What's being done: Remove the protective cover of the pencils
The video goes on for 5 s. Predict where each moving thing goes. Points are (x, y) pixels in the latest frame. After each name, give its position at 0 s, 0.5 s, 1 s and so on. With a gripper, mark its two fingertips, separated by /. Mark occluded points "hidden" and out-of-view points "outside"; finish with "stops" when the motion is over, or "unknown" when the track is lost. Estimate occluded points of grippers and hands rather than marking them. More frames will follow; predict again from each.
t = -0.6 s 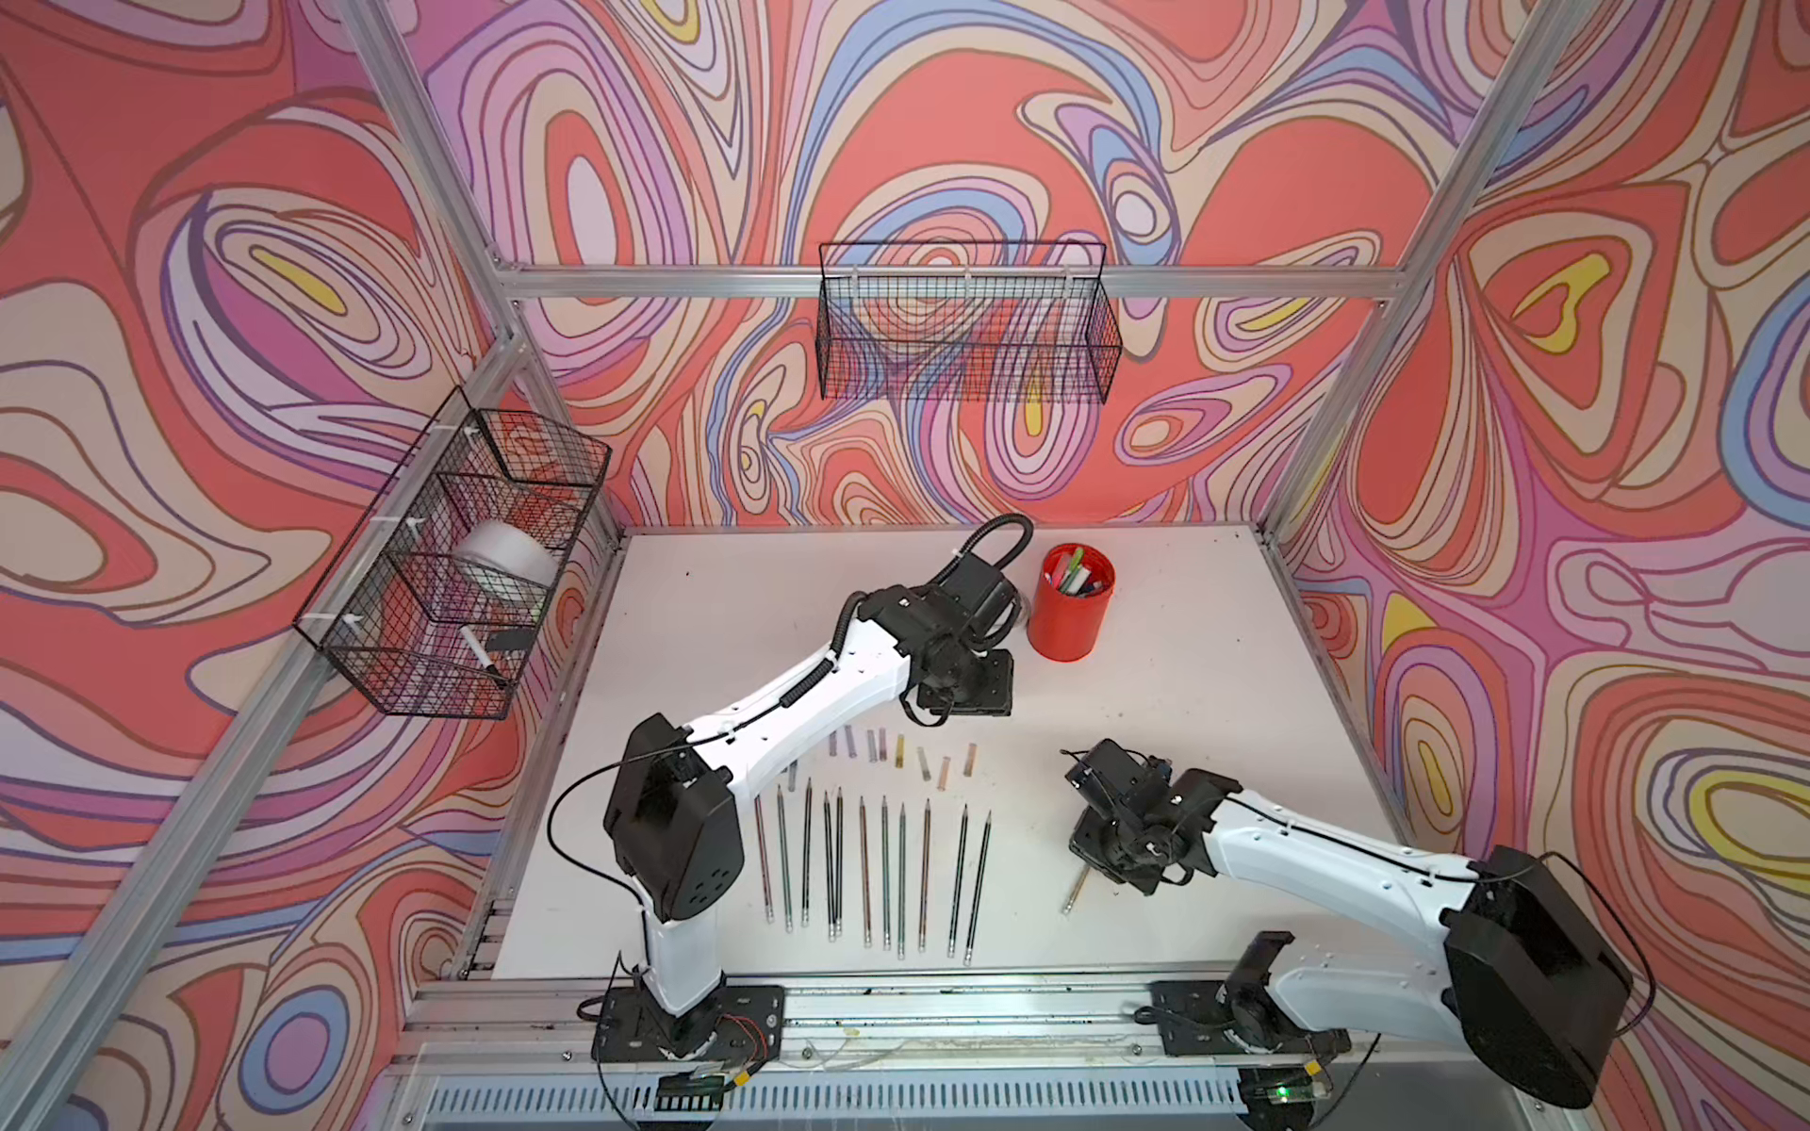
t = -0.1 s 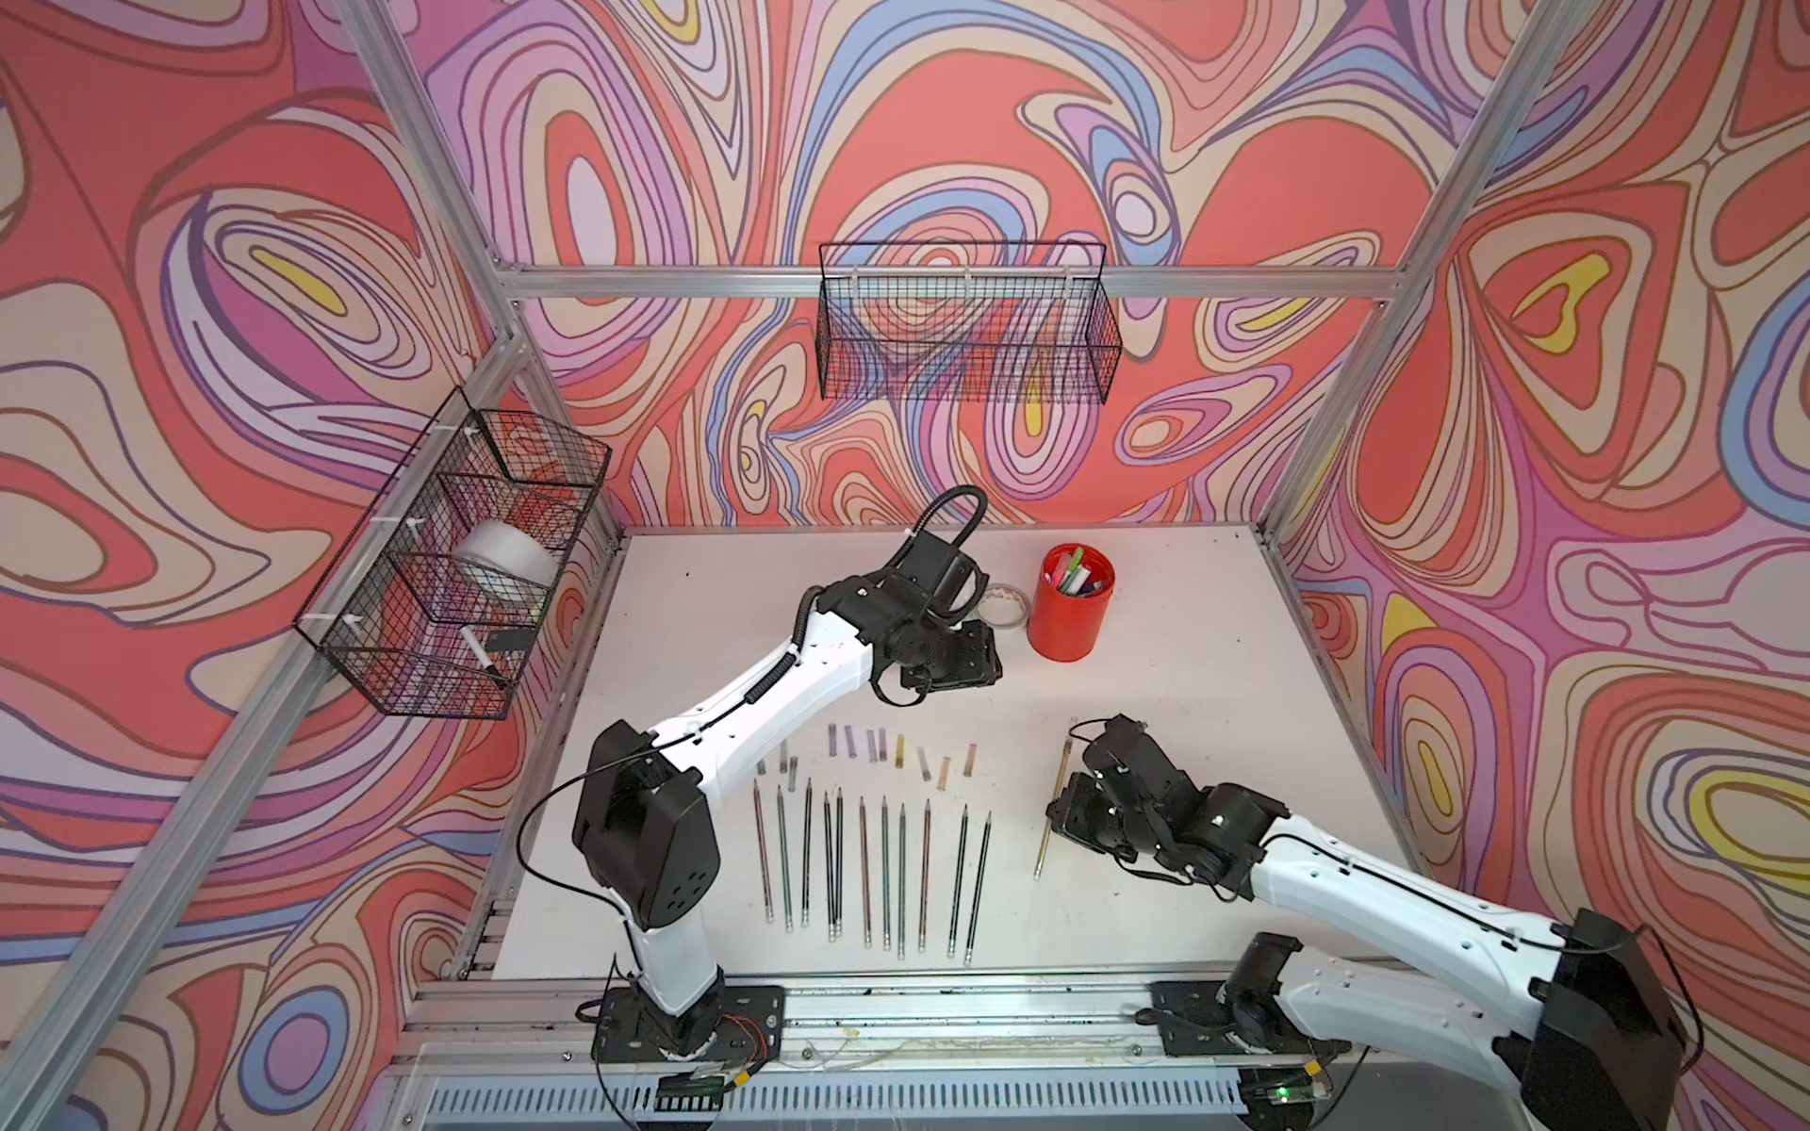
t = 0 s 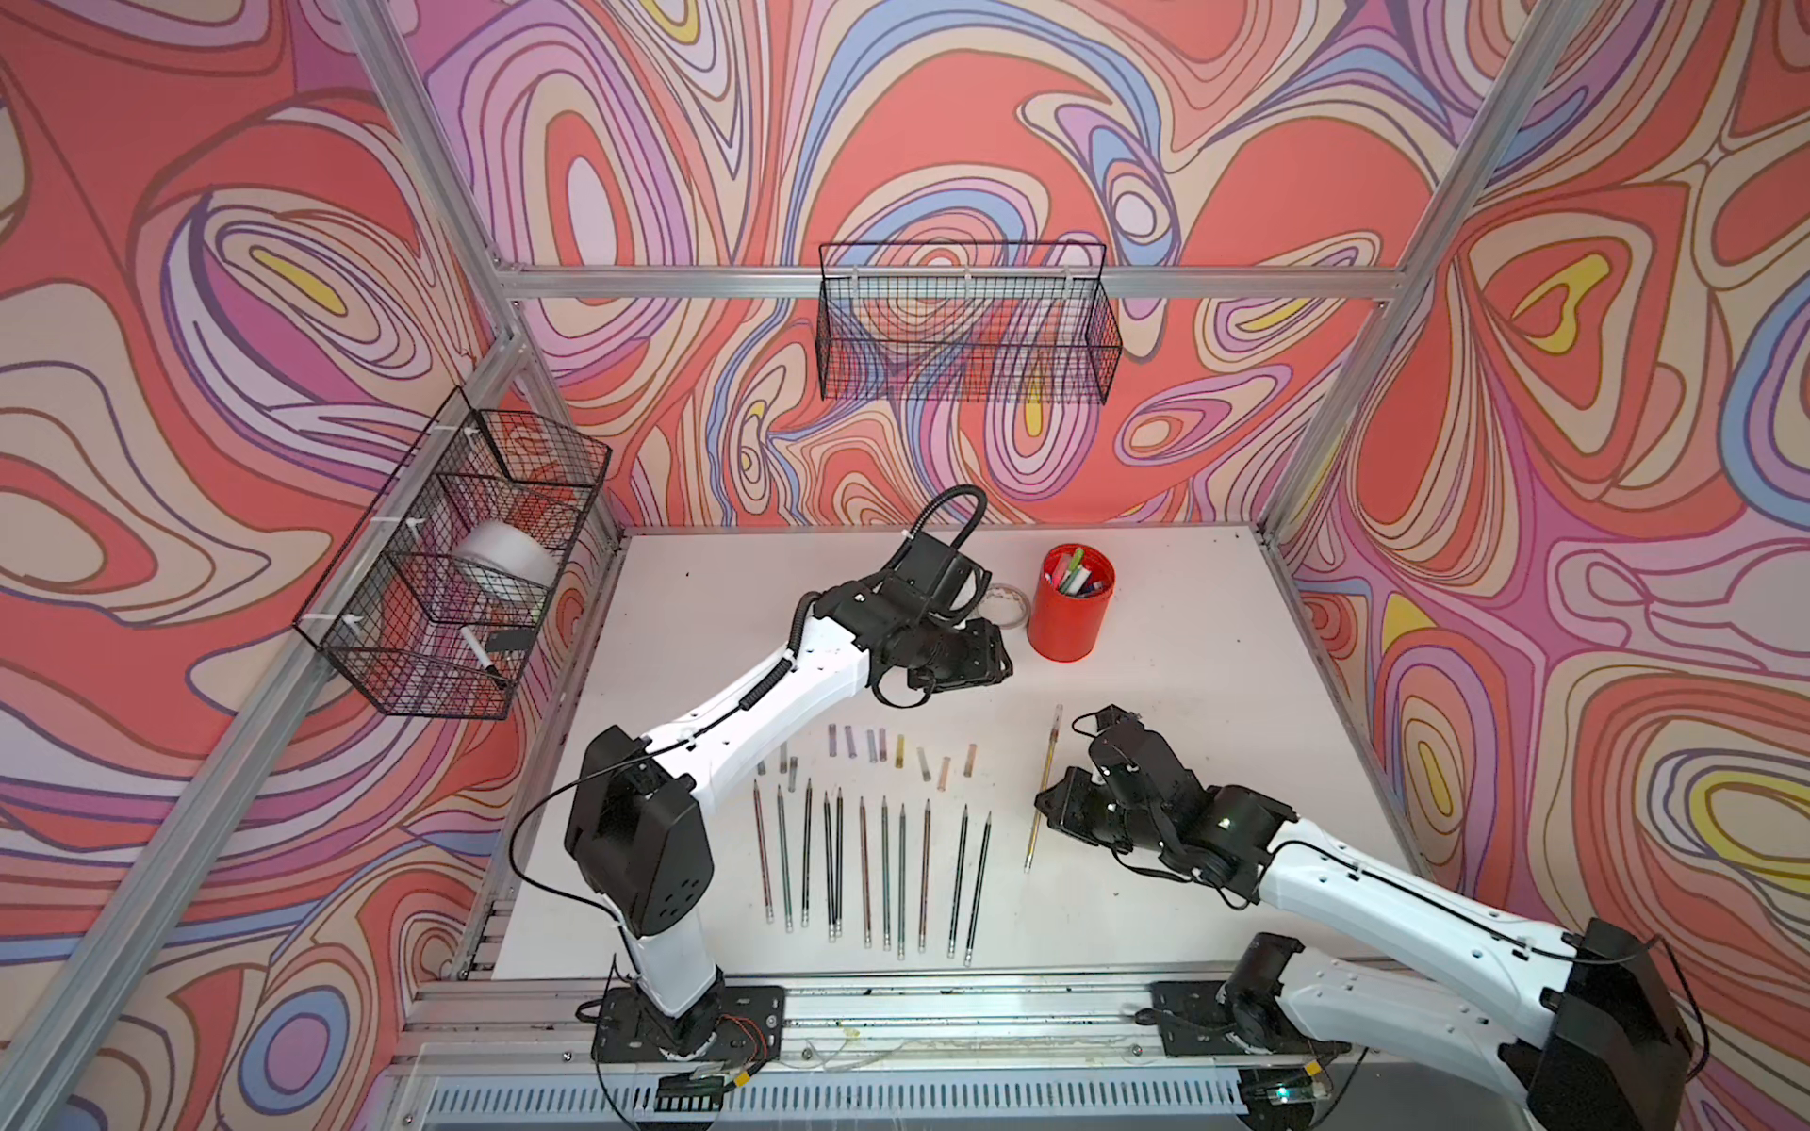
yellow pencil: (1044, 786) (1029, 783) (1015, 780) (1010, 778) (1003, 777) (1011, 775) (1017, 784) (1031, 819) (1035, 865) (1018, 886) (1006, 891)
small translucent pencil cap: (1058, 718) (1041, 711) (1024, 704) (1016, 704) (1008, 703) (1014, 701) (1020, 701) (1024, 698) (1013, 707) (999, 736) (993, 752)
robot's left gripper: (973, 676)/(1011, 669) (985, 677)/(1023, 669) (1000, 688)/(1036, 681) (1013, 697)/(1043, 692) (1028, 694)/(1035, 693) (1029, 694)/(1034, 693) (1034, 689)/(1039, 688) (1038, 674)/(1043, 673) (1019, 699)/(1024, 699) (1002, 735)/(1008, 734) (992, 749)/(997, 749)
robot's right gripper: (1038, 803)/(1039, 803) (1017, 790)/(1018, 791) (1011, 789)/(1013, 790) (1006, 784)/(1007, 784) (996, 785)/(998, 785) (999, 776)/(1017, 780) (1000, 780)/(1002, 781) (1027, 841)/(1029, 841) (1031, 884)/(1033, 884) (999, 899)/(1001, 900) (1000, 900)/(1003, 901)

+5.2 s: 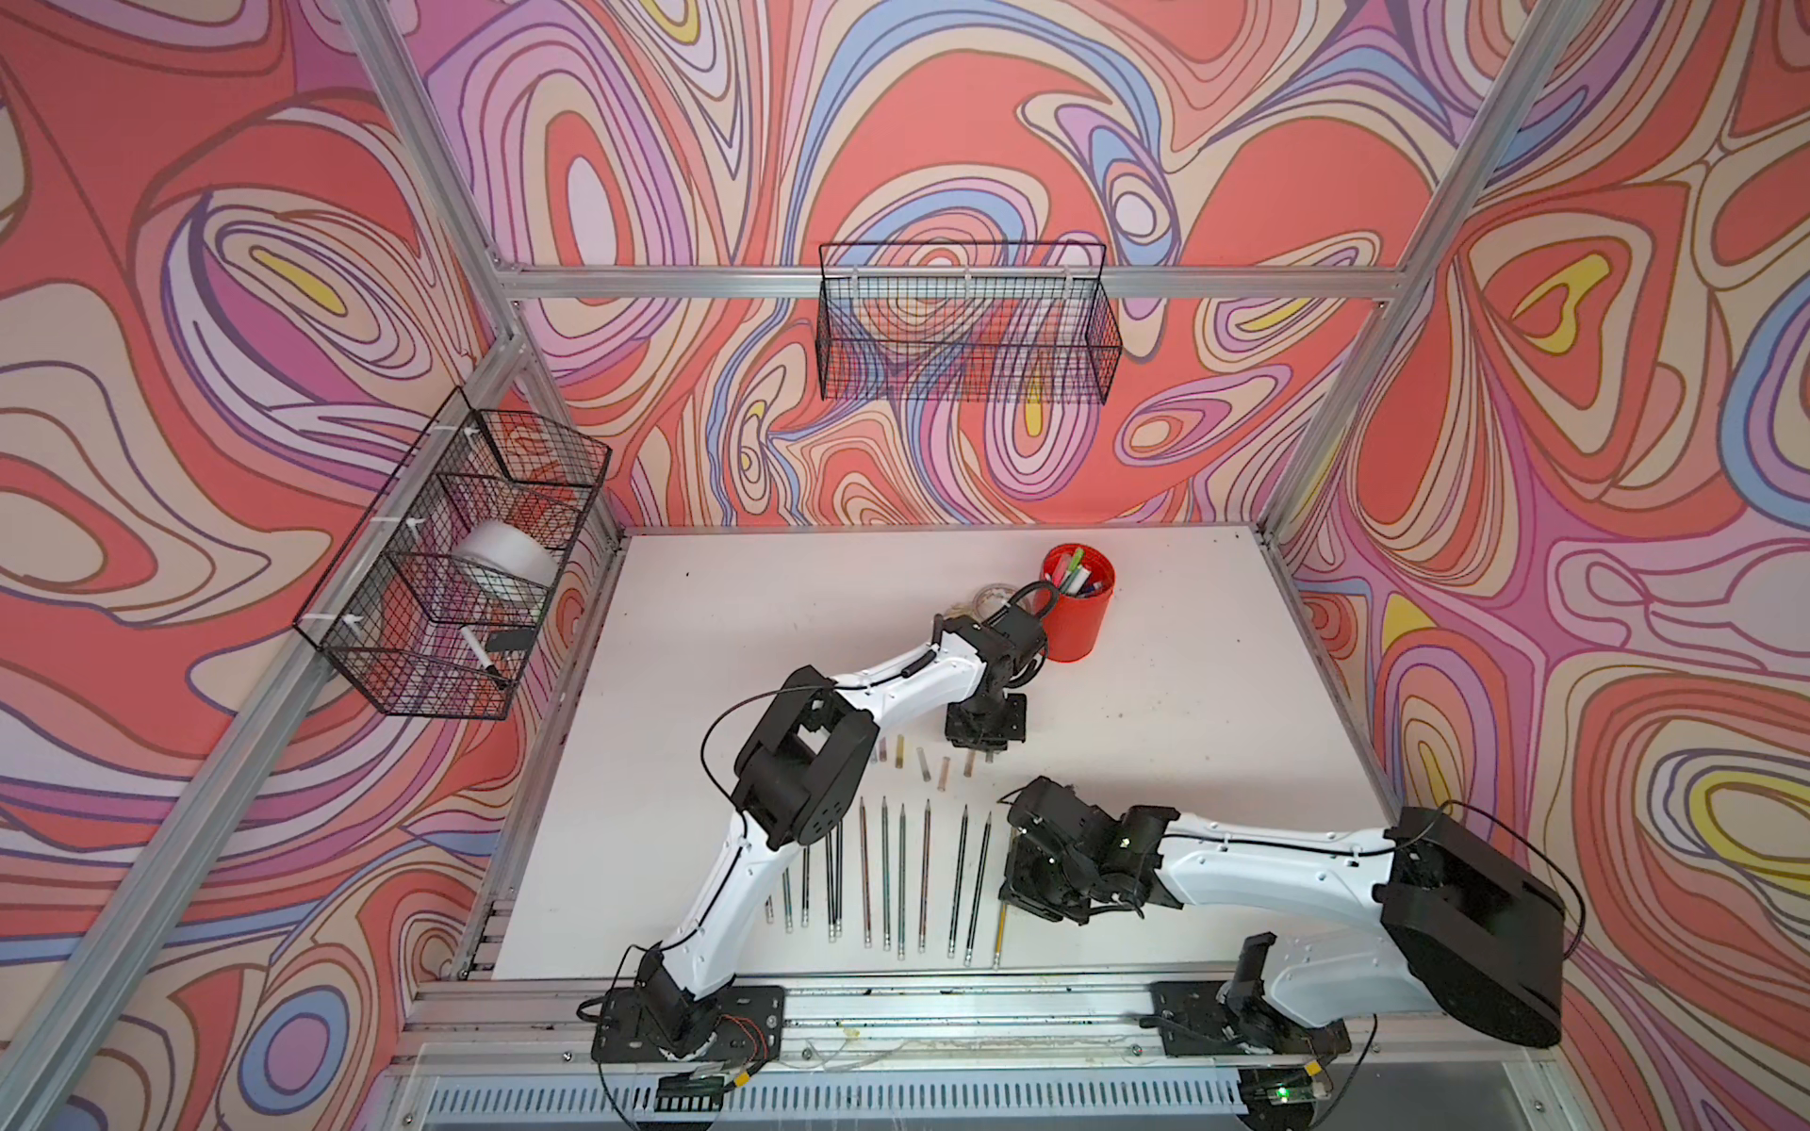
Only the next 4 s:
robot's left gripper: (994, 750)/(999, 750) (993, 752)/(999, 752) (991, 751)/(1002, 752) (999, 727)/(1019, 727) (888, 622)/(938, 612) (655, 733)/(728, 715) (637, 740)/(706, 714) (677, 697)/(746, 687) (690, 689)/(758, 684)
robot's right gripper: (1002, 897)/(1010, 901) (1007, 897)/(1013, 899) (1005, 882)/(1005, 882) (996, 853)/(1014, 859) (1036, 742)/(1096, 769) (1135, 688)/(1207, 705) (1172, 684)/(1240, 701) (1155, 661)/(1221, 672) (1150, 651)/(1215, 661)

